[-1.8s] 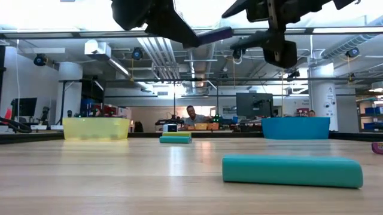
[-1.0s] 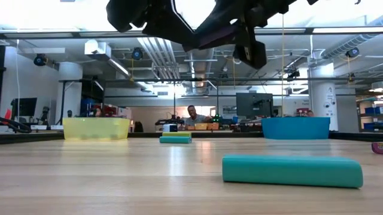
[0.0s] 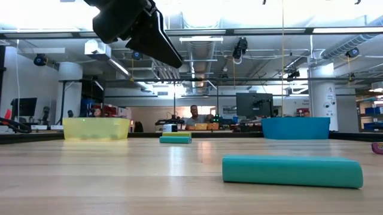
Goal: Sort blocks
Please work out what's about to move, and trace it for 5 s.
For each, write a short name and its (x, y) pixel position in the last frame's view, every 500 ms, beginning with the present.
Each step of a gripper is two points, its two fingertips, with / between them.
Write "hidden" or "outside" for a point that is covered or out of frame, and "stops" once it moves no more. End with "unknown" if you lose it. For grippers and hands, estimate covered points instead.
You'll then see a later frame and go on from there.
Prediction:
teal block with animal face: (175, 140) (175, 140) (175, 140) (175, 140) (175, 140) (175, 140) (177, 140) (179, 140) (176, 141) (169, 145) (160, 152)
left gripper: (180, 67)/(182, 62) (178, 70)/(181, 64) (172, 75)/(177, 69) (176, 61)/(179, 59) (177, 89)/(180, 88) (176, 125)/(181, 121) (174, 134)/(178, 130) (176, 136)/(179, 131) (177, 136)/(180, 132) (177, 137)/(179, 134) (177, 139)/(179, 137)
right gripper: outside outside outside (264, 34)/(267, 36) (256, 32)/(259, 35) (252, 36)/(255, 39) (250, 40)/(254, 43) (247, 39)/(250, 42) stops

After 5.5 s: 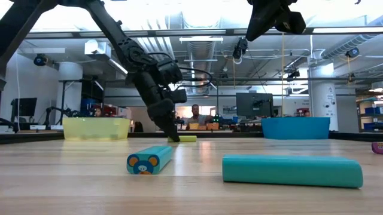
yellow block: (182, 139) (186, 111) (192, 73) (200, 42) (204, 33) (205, 32) (227, 51) (281, 92) hidden hidden hidden
left gripper: (177, 142)/(179, 140) (181, 113)/(184, 112) (188, 76)/(190, 74) (196, 46)/(199, 43) (200, 37)/(203, 34) (200, 38)/(203, 34) (194, 44)/(198, 40) (182, 56)/(187, 50) (166, 65)/(174, 57) (146, 58)/(157, 39) (116, 66)/(143, 48)
right gripper: (246, 39)/(250, 41) (239, 45)/(243, 49) (219, 40)/(228, 50) (204, 30)/(217, 46) (202, 27)/(214, 44) (202, 27)/(211, 40) (225, 46)/(230, 50) (278, 88)/(284, 88) (285, 100)/(295, 100) (266, 75)/(274, 77) (259, 69)/(266, 71)

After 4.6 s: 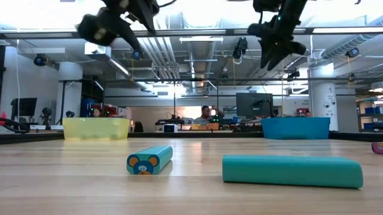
teal block with animal face: (150, 159) (150, 159) (150, 159) (148, 160) (144, 160) (140, 160) (123, 149) (124, 101) (133, 60) (114, 79) (97, 105)
left gripper: (141, 56)/(153, 35) (110, 69)/(141, 52) (118, 107)/(150, 99) (123, 130)/(157, 126) (128, 142)/(161, 141) (132, 153)/(166, 156) (130, 146)/(156, 150) (132, 100)/(150, 103) (133, 59)/(144, 59) (112, 79)/(120, 79) (95, 105)/(106, 106)
right gripper: (262, 68)/(268, 71) (259, 69)/(266, 71) (258, 69)/(267, 72) (257, 69)/(268, 73) (258, 69)/(268, 73) (258, 70)/(268, 73) (254, 68)/(263, 72) (244, 60)/(253, 65) (242, 56)/(248, 60) (245, 58)/(247, 61) (246, 59)/(249, 62)

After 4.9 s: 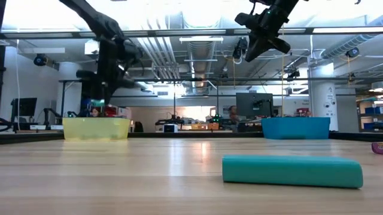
teal block with animal face: (98, 103) (97, 114) (100, 121) (104, 129) (107, 134) stops
purple block: (381, 148) (381, 148) (381, 148) (381, 148) (381, 148) (381, 148) (381, 148) (381, 148) (381, 148) (373, 147) (367, 146)
left gripper: (96, 104)/(106, 104) (92, 110)/(104, 113) (104, 89)/(115, 88) (116, 67)/(126, 63) (125, 51)/(134, 46) (122, 61)/(127, 56) (119, 72)/(123, 66) (129, 65)/(135, 60) (135, 62)/(141, 58) stops
right gripper: (245, 59)/(248, 62) (247, 60)/(250, 63) (250, 51)/(254, 53) (253, 42)/(258, 43) (256, 34)/(261, 35) outside (325, 57)/(329, 49) (366, 91)/(367, 87) (382, 119)/(382, 118) (377, 138)/(382, 141) (371, 146)/(382, 149)

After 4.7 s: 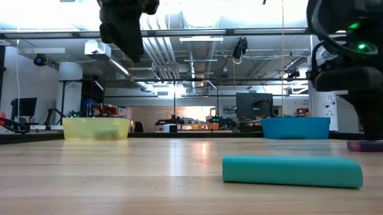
left gripper: (136, 63)/(142, 57) (137, 62)/(144, 57) (138, 62)/(145, 57) (138, 62)/(145, 57) (139, 62)/(145, 57) (139, 62)/(145, 57) (133, 61)/(141, 58) (112, 49)/(120, 43) (91, 35)/(98, 24) (122, 35)/(124, 14) (156, 35)/(163, 20)
right gripper: (372, 145)/(382, 149) (371, 146)/(382, 149) (369, 147)/(381, 150) (367, 148)/(381, 150) outside outside outside outside (295, 46)/(300, 48) (377, 80)/(382, 76) (382, 103)/(382, 100)

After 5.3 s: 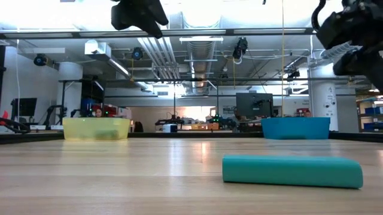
yellow block: hidden hidden hidden hidden (280, 74) (278, 91) hidden hidden hidden hidden hidden
left gripper: (160, 38)/(166, 24) (160, 38)/(166, 24) (159, 38)/(165, 25) (160, 38)/(166, 25) (160, 38)/(166, 25) (160, 38)/(166, 24) (165, 33)/(169, 16) (174, 31)/(171, 12) outside (328, 128)/(382, 130) (309, 150)/(369, 159)
right gripper: (382, 107)/(382, 106) (382, 142)/(382, 142) (380, 153)/(382, 153) (309, 91)/(313, 93) (270, 66)/(277, 68) (276, 87)/(286, 89) (268, 76)/(276, 79) (264, 47)/(267, 51) outside outside outside

